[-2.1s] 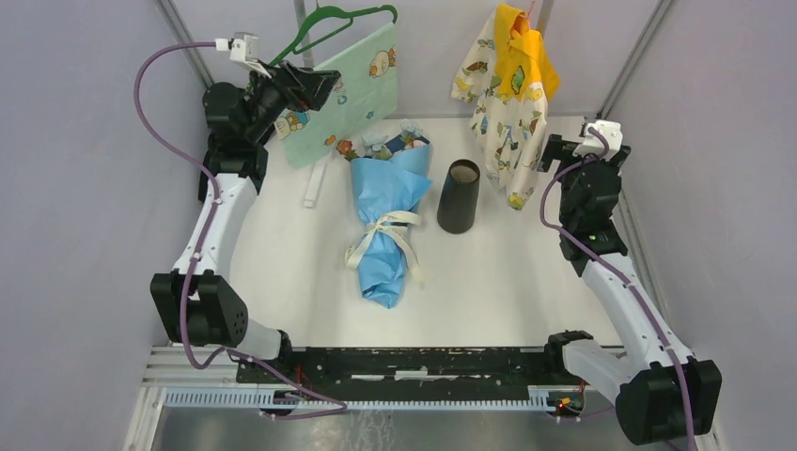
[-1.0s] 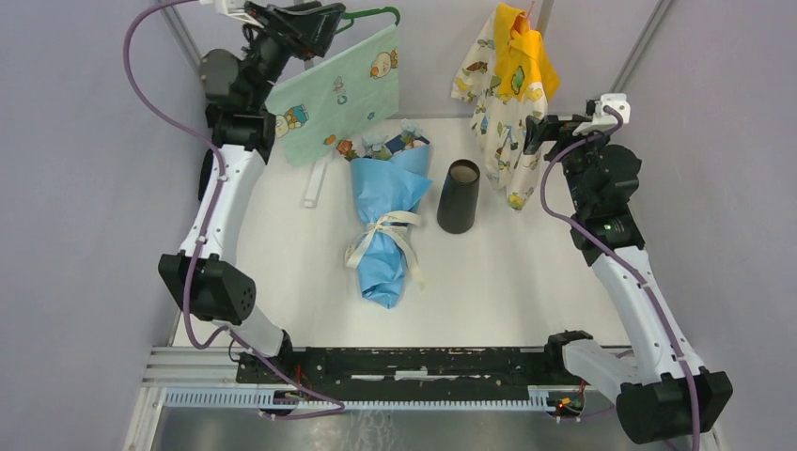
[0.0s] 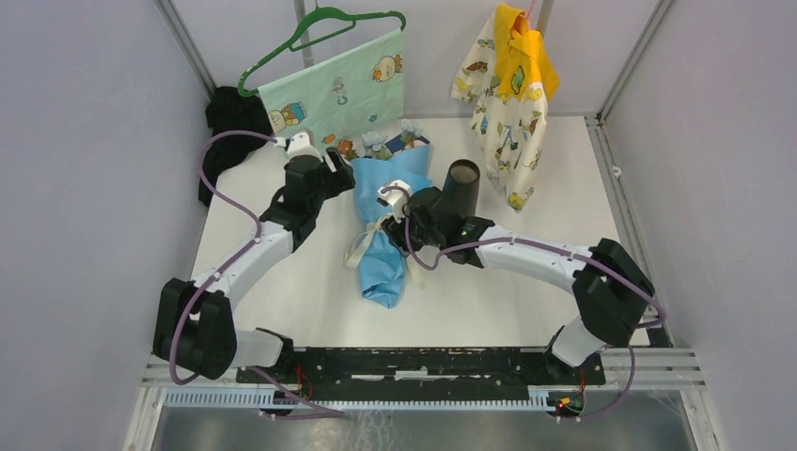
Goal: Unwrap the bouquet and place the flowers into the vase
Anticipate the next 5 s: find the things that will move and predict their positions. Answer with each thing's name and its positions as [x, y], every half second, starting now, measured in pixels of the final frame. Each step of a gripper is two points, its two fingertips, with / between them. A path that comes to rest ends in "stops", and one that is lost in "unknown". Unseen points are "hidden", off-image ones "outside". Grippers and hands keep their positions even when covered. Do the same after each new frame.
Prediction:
blue wrapping paper: [387, 218] [388, 217] [390, 214] [395, 213] [404, 209] [409, 204] [411, 202] [417, 208] [411, 209] [398, 218] [397, 220]
bunch of flowers: [386, 189] [387, 188] [389, 186] [392, 184] [398, 181] [403, 177] [405, 176] [408, 180] [405, 182] [396, 188] [396, 190]
cream ribbon: [384, 238] [384, 237] [385, 235] [391, 232] [405, 222] [420, 204] [432, 194] [429, 219] [412, 226] [372, 256] [365, 280]
robot's left gripper: [323, 177]/[349, 168] [327, 180]/[352, 171] [357, 181]/[370, 177] [368, 191]/[379, 188] [374, 193]/[383, 190] [373, 192]/[383, 189] [373, 193]/[383, 189] [379, 181]/[393, 178] [357, 173]/[374, 169] [348, 168]/[366, 163] [395, 169]/[416, 173]
robot's right gripper: [391, 240]/[403, 226] [398, 232]/[400, 231] [399, 227]/[399, 227] [399, 226]/[399, 226] [407, 194]/[407, 194] [421, 166]/[421, 166] [483, 141]/[483, 141] [471, 203]/[471, 203] [382, 208]/[382, 208] [324, 288]/[328, 255] [406, 248]/[431, 215]

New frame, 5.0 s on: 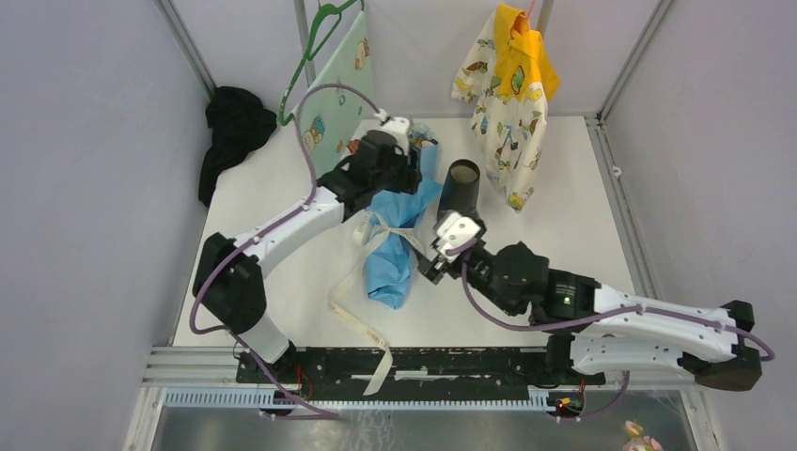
blue wrapping paper: [397, 221] [396, 221] [395, 221] [394, 221] [389, 221] [377, 222] [364, 224] [387, 223] [397, 211] stops
bunch of flowers: [396, 191] [394, 191] [394, 191] [393, 191] [389, 192] [382, 195] [374, 199] [384, 193] [385, 184] stops
cream ribbon: [365, 282] [365, 283] [365, 284] [364, 284] [363, 280] [360, 268] [358, 257] [366, 252] [360, 252] [360, 250] [358, 243]
robot's left gripper: [400, 173]/[421, 178] [411, 227]/[430, 240] [406, 238]/[423, 251] [408, 251]/[417, 260] [414, 244]/[414, 244] [397, 194]/[397, 194] [348, 172]/[348, 172] [388, 194]/[388, 194] [388, 186]/[388, 186] [383, 187]/[383, 187] [356, 173]/[356, 173]
robot's right gripper: [412, 243]/[439, 212] [480, 208]/[519, 193] [473, 214]/[511, 199] [469, 217]/[506, 202] [468, 217]/[505, 202] [440, 235]/[472, 217] [410, 251]/[432, 232] [383, 258]/[402, 236] [399, 256]/[410, 245] [401, 262]/[405, 258] [400, 261]/[402, 258]

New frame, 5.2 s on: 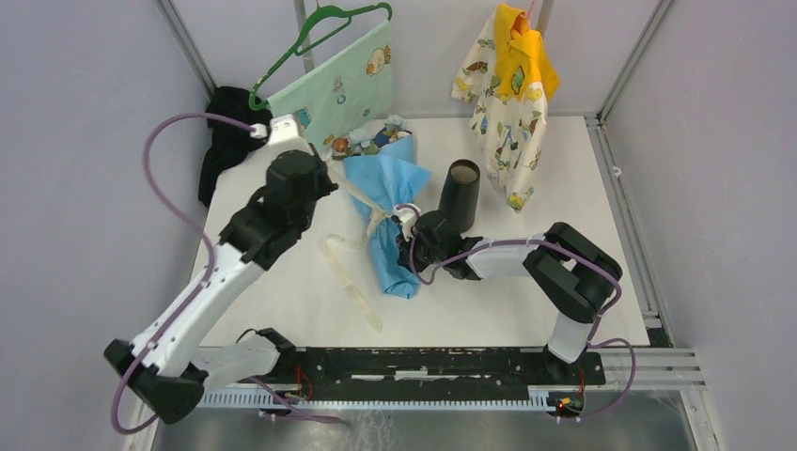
cream ribbon: [357, 240] [344, 236] [340, 262] [341, 263] [342, 263] [342, 262] [342, 262] [343, 261] [345, 258] [355, 253] [352, 254]
robot's left gripper: [323, 163]/[323, 163] [237, 179]/[242, 174] [274, 193]/[296, 179] [304, 199]/[326, 187] [325, 204]/[346, 195] [333, 211]/[354, 203] [351, 227]/[369, 221] [360, 234]/[377, 230] [363, 246]/[379, 242] [367, 240]/[383, 236] [355, 234]/[371, 229]
robot's right gripper: [400, 260]/[403, 258] [399, 260]/[402, 257] [402, 236]/[408, 231] [400, 222]/[406, 218] [402, 207]/[409, 202] [395, 200]/[403, 194] [394, 199]/[406, 190] [392, 190]/[397, 186] [399, 182]/[400, 181] [406, 163]/[420, 154] [397, 208]/[409, 196]

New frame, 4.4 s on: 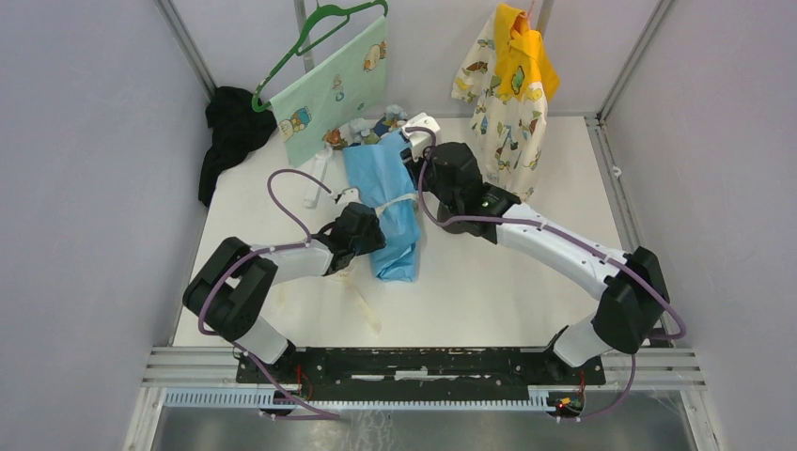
blue wrapping paper: [386, 199] [386, 198] [387, 198] [389, 198] [389, 195] [389, 192] [393, 186] stops
cream ribbon: [355, 253] [352, 254] [352, 254] [353, 254] [355, 253] [357, 252] [374, 235] [441, 180] [512, 197] [508, 223] [499, 249]
robot's left gripper: [367, 240]/[383, 236] [356, 236]/[373, 231] [348, 234]/[365, 229] [347, 234]/[364, 229] [349, 234]/[366, 229] [373, 233]/[386, 230] [383, 230]/[396, 227] [384, 228]/[397, 225] [384, 228]/[397, 225] [380, 230]/[393, 227] [367, 217]/[381, 213]
robot's right gripper: [409, 161]/[418, 155] [398, 205]/[411, 194] [394, 201]/[406, 189] [397, 193]/[410, 180] [405, 195]/[407, 193] [403, 172]/[403, 172] [416, 157]/[416, 157] [490, 132]/[490, 132] [614, 139]/[614, 139] [664, 154]/[664, 154] [549, 166]/[553, 166]

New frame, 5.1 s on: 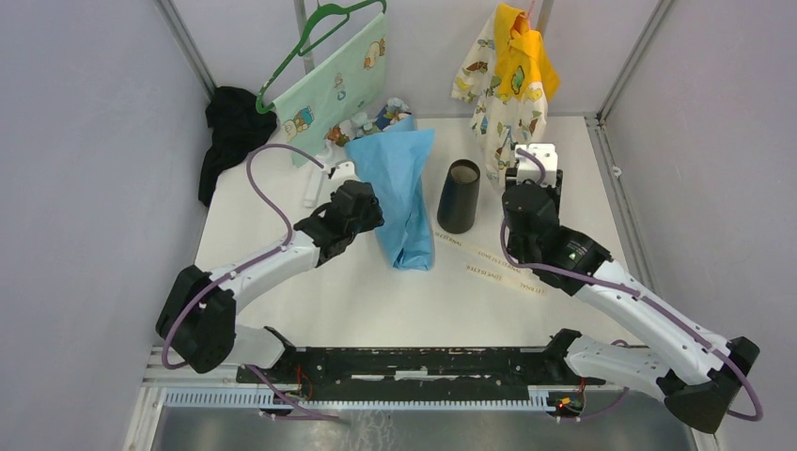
blue wrapping paper: [396, 188] [395, 188] [395, 188] [395, 195] [374, 211] [367, 217] [368, 218] [370, 219] stops
bunch of flowers: [384, 167] [384, 167] [384, 167] [384, 171] [383, 179] [382, 181] [382, 181] [383, 182] stops
robot's left gripper: [364, 214]/[380, 210] [376, 187]/[398, 185] [396, 200]/[418, 202] [383, 207]/[383, 207] [333, 243]/[334, 242] [292, 230]/[315, 219] [289, 223]/[312, 212] [298, 222]/[321, 212] [340, 225]/[362, 219] [356, 223]/[377, 219] [379, 233]/[397, 231]
robot's right gripper: [526, 180]/[548, 181] [504, 179]/[547, 180] [501, 184]/[543, 184] [474, 190]/[511, 182] [421, 217]/[449, 201] [374, 244]/[397, 221] [353, 254]/[371, 231] [389, 226]/[389, 226] [449, 219]/[449, 219] [485, 238]/[492, 236] [481, 231]/[497, 226]

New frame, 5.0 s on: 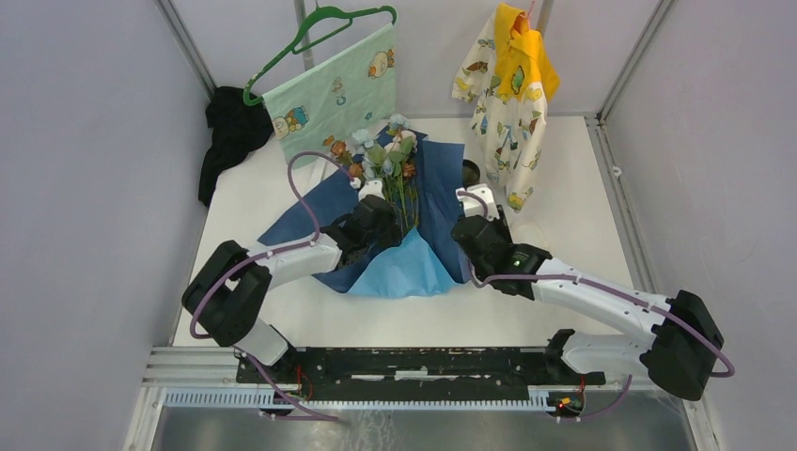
blue wrapping paper: [375, 223] [377, 228] [377, 243] [380, 243] [383, 244] [386, 244] [387, 244] [386, 244] [386, 244] [391, 244] [397, 243]
dark tapered vase: [458, 197] hidden [458, 197] [458, 197] [458, 197] [458, 197] [459, 197] [461, 195] [465, 194] [488, 192] [502, 191]
robot's left gripper: [384, 234]/[401, 233] [404, 285]/[419, 291] [412, 330]/[423, 339] [363, 212]/[391, 213] [356, 196]/[384, 189] [390, 187]/[414, 182] [405, 192]/[427, 188] [416, 184]/[437, 180] [421, 185]/[441, 181] stops
robot's right gripper: [480, 230]/[497, 225] [466, 210]/[487, 203] [433, 205]/[453, 195] [428, 195]/[450, 184] [458, 146]/[486, 139] [484, 155]/[507, 150] [470, 163]/[492, 158] [467, 168]/[484, 164] [475, 169]/[481, 167] [498, 166]/[504, 165] [512, 167]/[521, 165]

